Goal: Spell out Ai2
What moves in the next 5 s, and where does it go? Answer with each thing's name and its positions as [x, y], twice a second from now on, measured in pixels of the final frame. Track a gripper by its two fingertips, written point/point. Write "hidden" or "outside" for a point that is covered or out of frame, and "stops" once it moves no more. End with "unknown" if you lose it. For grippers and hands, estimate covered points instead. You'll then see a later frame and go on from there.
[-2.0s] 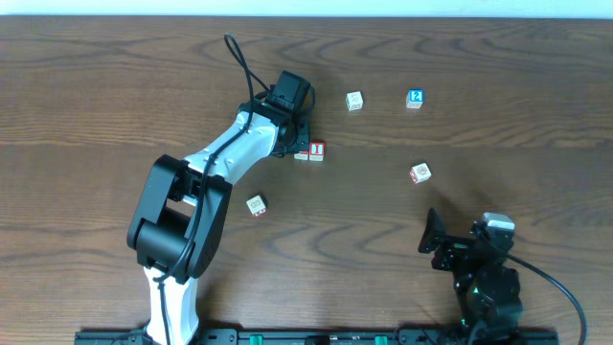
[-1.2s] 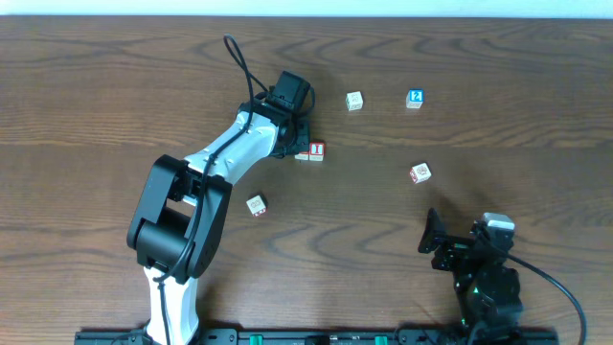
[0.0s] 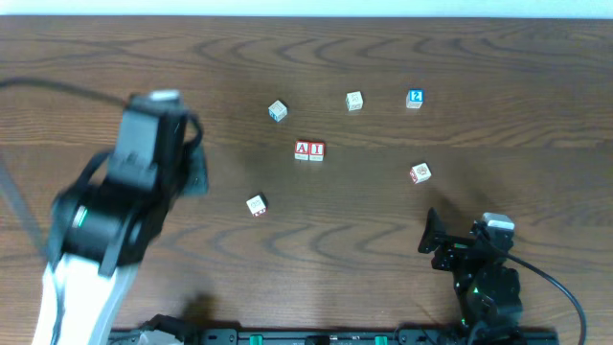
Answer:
robot's left gripper: [181, 150]/[182, 150] [129, 260]/[142, 258] [101, 270]/[163, 260] [99, 267]/[162, 257] [70, 266]/[126, 236] [121, 247]/[166, 225] [140, 243]/[183, 226] stops
robot's right gripper: [432, 210]/[480, 216] [432, 210]/[480, 216] [432, 210]/[480, 216] [432, 210]/[480, 216] [432, 210]/[480, 216] [432, 210]/[480, 217] [432, 210]/[480, 216] [432, 210]/[480, 216] [432, 210]/[480, 216] [432, 206]/[479, 212] [436, 182]/[479, 179]

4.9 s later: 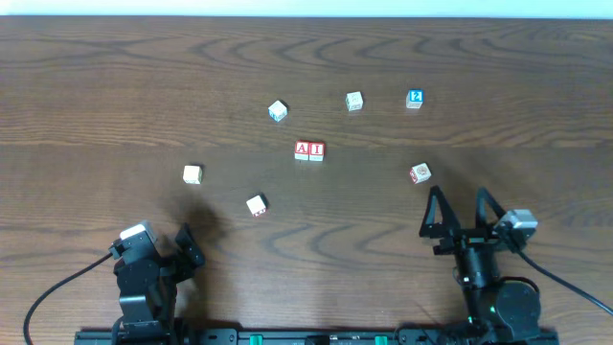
blue number 2 block: [415, 99] [415, 99] [415, 99] [415, 99] [415, 99] [415, 99] [415, 99] hidden hidden hidden [406, 107]
robot's right gripper: [434, 187]/[476, 187] [410, 130]/[456, 131] [388, 44]/[434, 47] [395, 41]/[437, 47] [400, 75]/[441, 82] [398, 82]/[439, 88] [400, 98]/[430, 101] [406, 99]/[424, 101] [408, 100]/[422, 101] [409, 100]/[421, 102] [406, 109]/[417, 110]

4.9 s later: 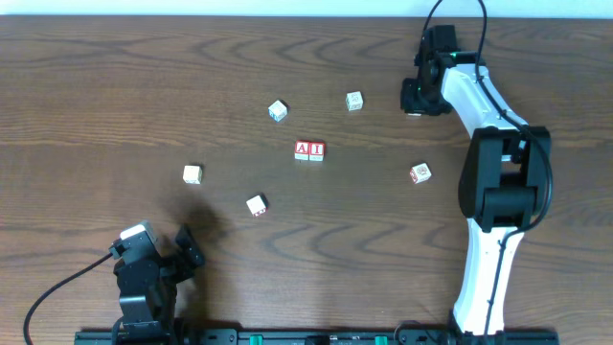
blue number 2 block: [415, 106] [370, 111] hidden hidden hidden hidden hidden hidden hidden hidden hidden
robot's right gripper: [409, 107]/[419, 108] [363, 112]/[374, 111] [318, 133]/[330, 132] [325, 140]/[337, 140] [343, 165]/[354, 167] [334, 158]/[346, 159] [332, 148]/[343, 148] stops

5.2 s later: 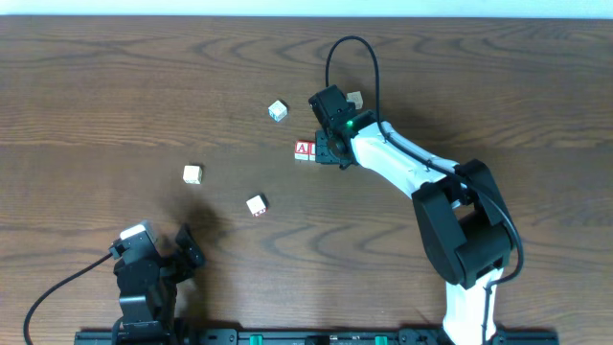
robot's right gripper: [329, 152]/[342, 152] [327, 151]/[342, 152] [326, 145]/[341, 146] [324, 133]/[340, 134] [359, 135]/[359, 135] [348, 147]/[348, 147] [340, 150]/[340, 150] [339, 147]/[339, 147] [338, 146]/[338, 146] [336, 146]/[336, 146] [336, 148]/[349, 147]

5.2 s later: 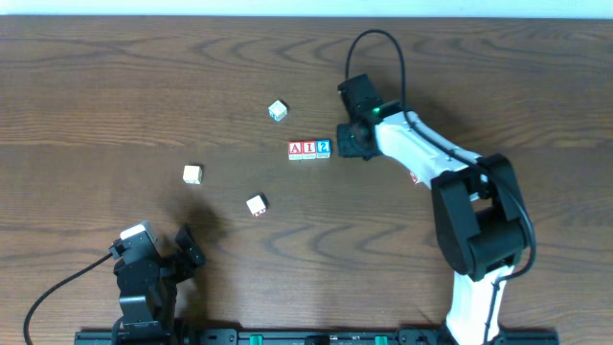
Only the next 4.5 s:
robot's right gripper: [348, 147]/[361, 146] [378, 101]/[430, 102] [418, 159]/[480, 159] [488, 232]/[555, 225] [474, 230]/[542, 225] [447, 218]/[503, 219] [434, 224]/[483, 226] [428, 226]/[477, 227] stops

